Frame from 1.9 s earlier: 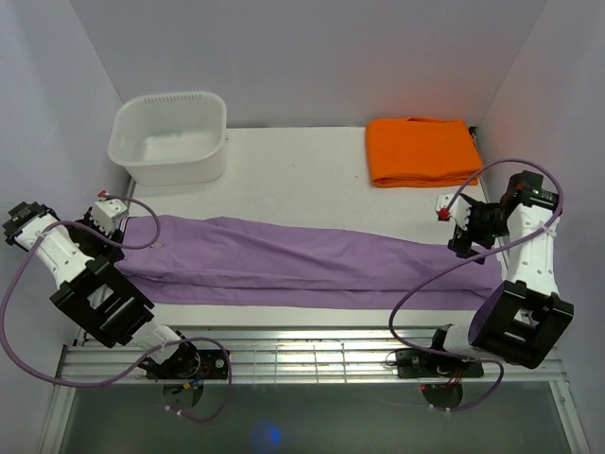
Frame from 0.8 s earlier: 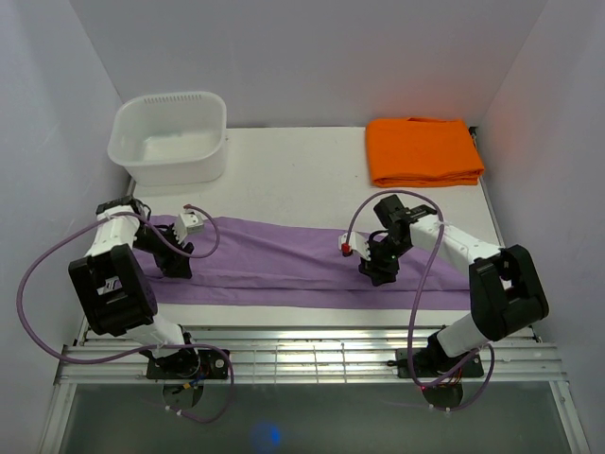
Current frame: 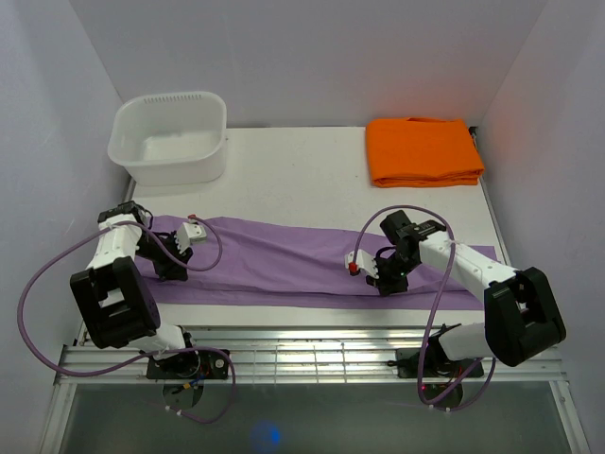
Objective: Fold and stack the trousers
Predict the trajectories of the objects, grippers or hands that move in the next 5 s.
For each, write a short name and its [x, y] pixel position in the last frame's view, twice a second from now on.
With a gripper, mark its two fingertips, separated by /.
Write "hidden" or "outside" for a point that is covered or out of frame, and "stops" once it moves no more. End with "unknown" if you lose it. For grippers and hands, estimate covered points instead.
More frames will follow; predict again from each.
robot's left gripper: [186, 273]/[188, 278] [185, 278]/[188, 288] [184, 287]/[184, 287] [182, 292]/[182, 292] [185, 306]/[185, 306] [173, 302]/[173, 302] [170, 296]/[172, 300] stops
robot's right gripper: [381, 295]/[381, 295] [383, 296]/[382, 290] [383, 291]/[383, 291] [386, 295]/[386, 295] [396, 298]/[399, 275] [464, 273]/[473, 261] [478, 291]/[482, 276] [481, 288]/[484, 272] [488, 272]/[491, 261] [485, 277]/[486, 272] [490, 269]/[490, 268]

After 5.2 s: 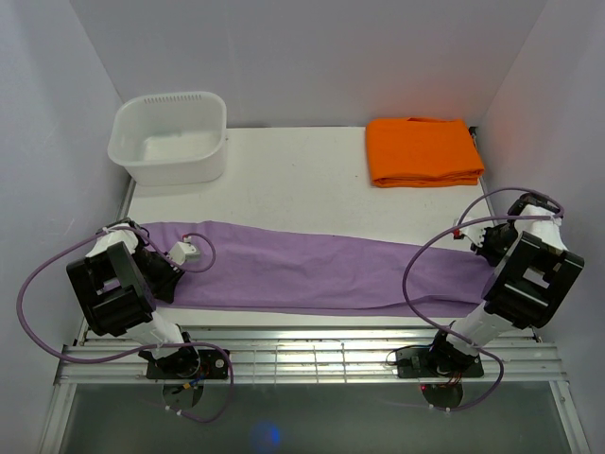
purple trousers: [286, 272] [286, 272] [289, 272] [295, 271] [297, 270] [298, 272] [304, 278] [303, 282] [301, 284] [306, 287] [306, 290]
robot's left gripper: [169, 296]/[171, 301] [169, 296]/[171, 301] [162, 277]/[168, 286] [153, 250]/[166, 258] [201, 206]/[211, 215] [216, 232]/[220, 236] [214, 244]/[214, 244] [210, 256]/[210, 256] [207, 242]/[208, 247] [150, 190]/[172, 205] [210, 227]/[225, 236]
robot's right gripper: [492, 264]/[492, 264] [479, 261]/[483, 249] [468, 282]/[474, 262] [463, 299]/[472, 285] [434, 259]/[442, 238] [326, 215]/[332, 198] [264, 213]/[270, 203] [260, 247]/[264, 231] [257, 257]/[257, 257] [266, 258]/[266, 257] [266, 267]/[266, 267]

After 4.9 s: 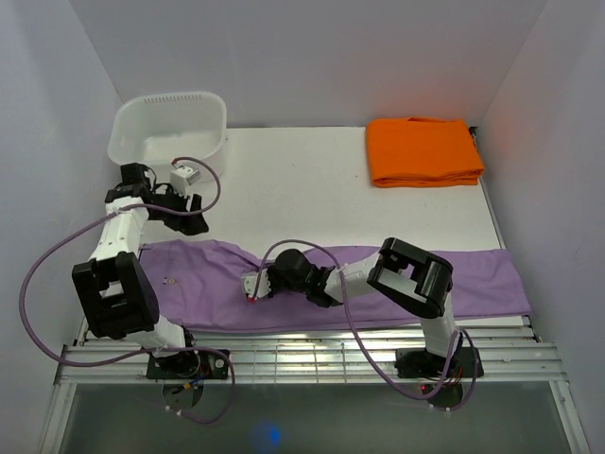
purple trousers: [306, 289] [306, 291] [306, 291] [304, 289] [301, 285] [299, 283] [297, 281] [293, 275] [289, 258] stops
robot's left gripper: [194, 220]/[208, 228] [228, 234]/[245, 247] [236, 246]/[245, 253] [237, 260]/[237, 260] [227, 222]/[227, 222] [215, 199]/[229, 208] [171, 226]/[188, 230] [165, 277]/[180, 278] [146, 237]/[161, 237] [162, 234]/[178, 236] [166, 237]/[182, 239]
robot's right gripper: [265, 265]/[265, 265] [266, 269]/[266, 269] [265, 267]/[265, 267] [265, 264]/[260, 250] [269, 265]/[263, 251] [270, 265]/[263, 247] [299, 220]/[304, 190] [383, 278]/[395, 259] [381, 258]/[398, 243] [463, 245]/[494, 241] [483, 272]/[511, 277]

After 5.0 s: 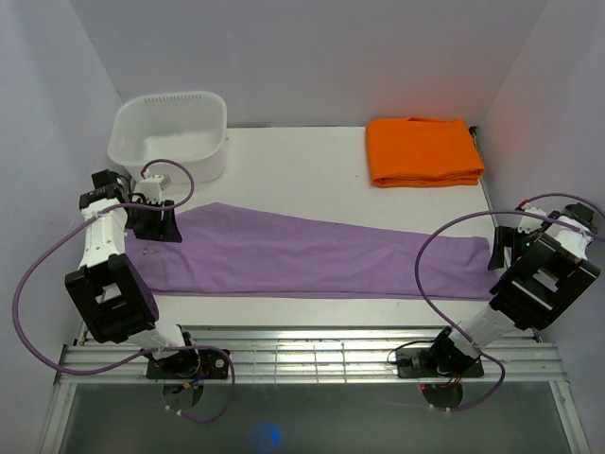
purple trousers: [288, 255] [288, 255] [289, 256] [310, 259] [300, 259] [279, 257] [270, 257] stops
robot's left gripper: [166, 237]/[181, 239] [167, 237]/[182, 239] [167, 237]/[183, 238] [168, 239]/[184, 240] [170, 250]/[193, 249] [174, 262]/[197, 259] stops
robot's right gripper: [489, 268]/[518, 272] [473, 274]/[499, 277] [475, 275]/[475, 275] [514, 266]/[514, 266] [426, 238]/[426, 238] [361, 233]/[361, 233] [323, 235]/[324, 235] [312, 244]/[313, 244] [305, 247]/[306, 247] [300, 250]/[300, 250] [295, 252]/[296, 252]

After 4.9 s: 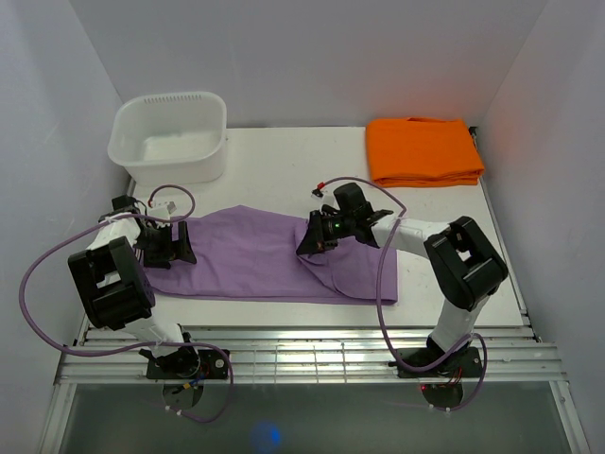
purple trousers: [267, 257] [266, 257] [265, 257] [265, 257] [265, 257] [265, 257] [265, 257] [262, 257] [258, 256] stops
robot's left gripper: [171, 266]/[195, 261] [171, 266]/[195, 261] [172, 263]/[196, 260] [210, 227]/[227, 231] [255, 261]/[271, 260] [269, 266]/[282, 264] [277, 263]/[277, 263] [271, 262]/[271, 262] [270, 250]/[270, 250] [267, 253]/[267, 253] [264, 253]/[264, 253]
robot's right gripper: [297, 252]/[297, 252] [291, 254]/[291, 254] [276, 253]/[292, 253] [330, 217]/[340, 213] [395, 246]/[413, 248] [395, 255]/[412, 258] [395, 258]/[412, 262] [394, 262]/[411, 266] [390, 263]/[405, 268] [386, 263]/[401, 267] [375, 263]/[388, 268]

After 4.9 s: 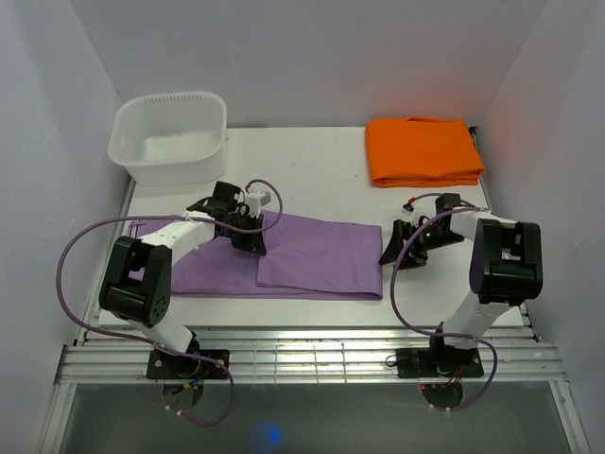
purple trousers: [254, 255] [251, 255] [251, 255] [251, 255] [250, 254] [250, 253] [262, 252] [299, 249] [299, 247] [285, 246] [285, 245]
robot's left gripper: [265, 252]/[265, 252] [259, 258]/[259, 258] [260, 258]/[260, 258] [259, 257]/[259, 257] [261, 255]/[262, 255] [260, 255]/[265, 255] [255, 254]/[268, 254] [193, 235]/[214, 233] [186, 263]/[198, 257] [204, 264]/[204, 264] [217, 260]/[217, 260]
robot's right gripper: [379, 263]/[393, 268] [371, 262]/[383, 268] [355, 265]/[357, 265] [358, 292]/[358, 292] [380, 250]/[392, 249] [371, 248]/[380, 252] [373, 249]/[373, 249] [427, 238]/[427, 238] [403, 218]/[403, 218] [335, 213]/[336, 213] [286, 219]/[286, 219]

